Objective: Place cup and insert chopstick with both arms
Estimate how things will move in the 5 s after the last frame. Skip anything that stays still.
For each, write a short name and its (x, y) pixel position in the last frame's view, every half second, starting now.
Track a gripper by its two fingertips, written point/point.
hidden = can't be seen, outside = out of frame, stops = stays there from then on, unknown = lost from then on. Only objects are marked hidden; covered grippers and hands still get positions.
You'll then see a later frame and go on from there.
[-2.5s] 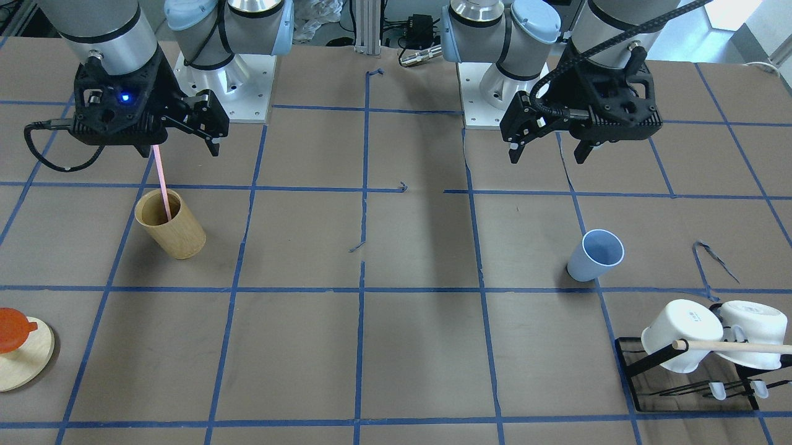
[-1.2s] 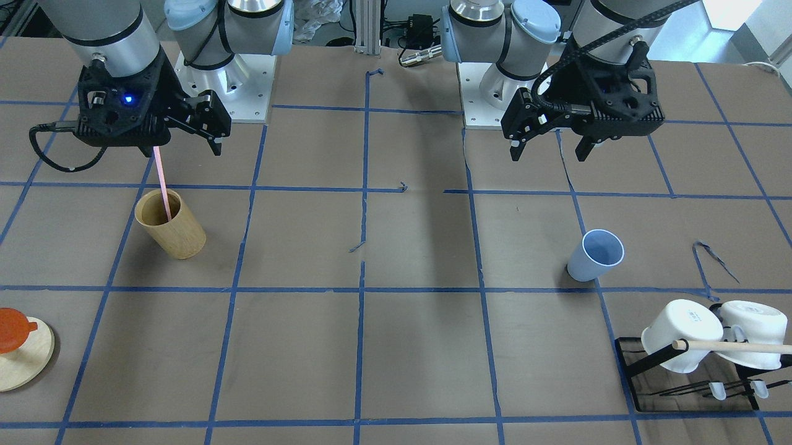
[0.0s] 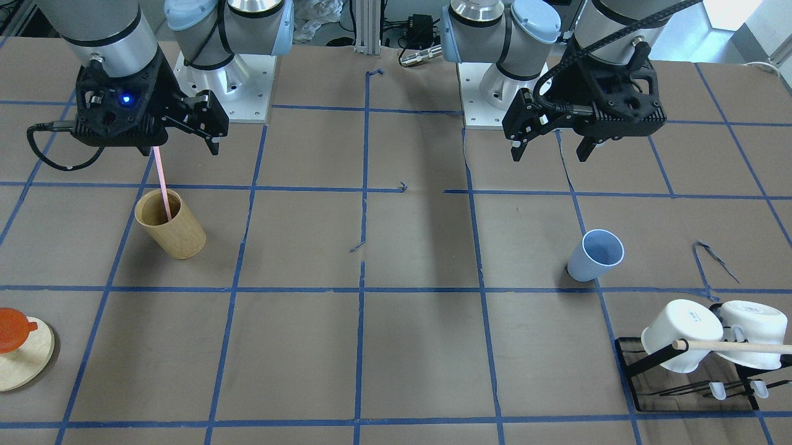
light blue cup: (595, 255) (595, 255) (595, 255) (595, 255) (595, 255) (595, 255) (580, 255) (522, 252) (420, 243) (375, 242) (366, 242)
pink chopstick: (165, 194) (165, 194) (165, 194) (165, 194) (165, 194) (165, 194) (164, 194) (160, 191) (154, 184) (157, 170) (172, 155)
robot's left gripper: (577, 157)/(517, 158) (579, 157)/(520, 158) (581, 194)/(526, 192) (593, 234)/(547, 232) (593, 248)/(554, 245) (581, 249)/(568, 249) (576, 247)/(574, 247) (506, 243)/(503, 243) (394, 225)/(392, 225) (351, 232)/(348, 232) (348, 234)/(345, 234)
robot's right gripper: (212, 151)/(150, 151) (166, 169)/(111, 161) (177, 164)/(132, 154) (180, 159)/(143, 150) (170, 158)/(152, 154) (167, 158)/(154, 155) (168, 158)/(157, 155) (165, 156)/(160, 155) (157, 147)/(152, 146) (153, 122)/(149, 121) (168, 109)/(164, 108)

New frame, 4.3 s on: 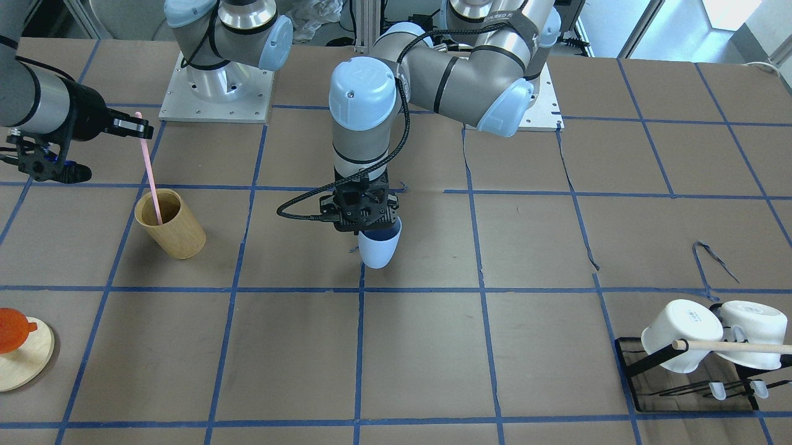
pink chopstick: (151, 176) (166, 161) (187, 152) (220, 151) (258, 160) (304, 182) (349, 203) (358, 207) (351, 219) (340, 233) (339, 235)
robot's left gripper: (361, 231)/(359, 231) (347, 232)/(345, 232) (357, 236)/(336, 237) (396, 237)/(344, 239) (489, 190)/(431, 185) (567, 162)/(508, 157) (579, 155)/(519, 155) (579, 154)/(519, 154) (576, 155)/(516, 154) (571, 154)/(512, 153) (577, 149)/(518, 149)
robot's right gripper: (151, 133)/(147, 132) (160, 110)/(155, 109) (185, 110)/(181, 109) (219, 111)/(217, 108) (266, 112)/(264, 109) (336, 134)/(334, 130) (358, 168)/(355, 164) (363, 171)/(361, 167) (366, 179)/(356, 161) (333, 203)/(306, 168) (261, 194)/(212, 175)

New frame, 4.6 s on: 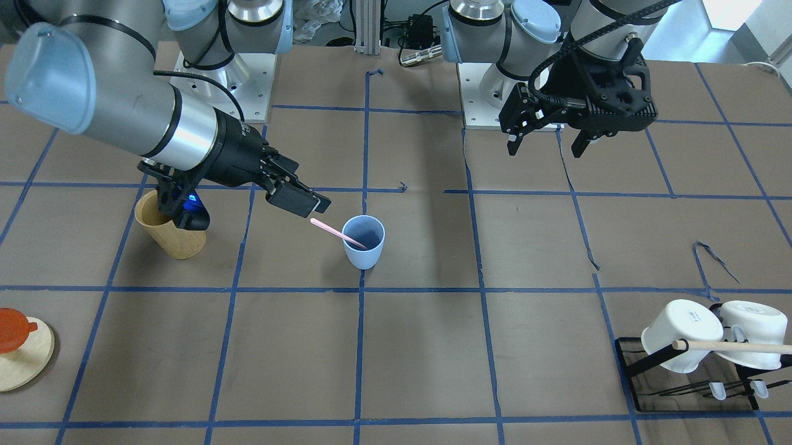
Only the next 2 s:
robot's right gripper: (324, 205)/(295, 171) (254, 189)/(201, 173) (230, 167)/(166, 169) (220, 170)/(156, 170) (219, 169)/(154, 169)

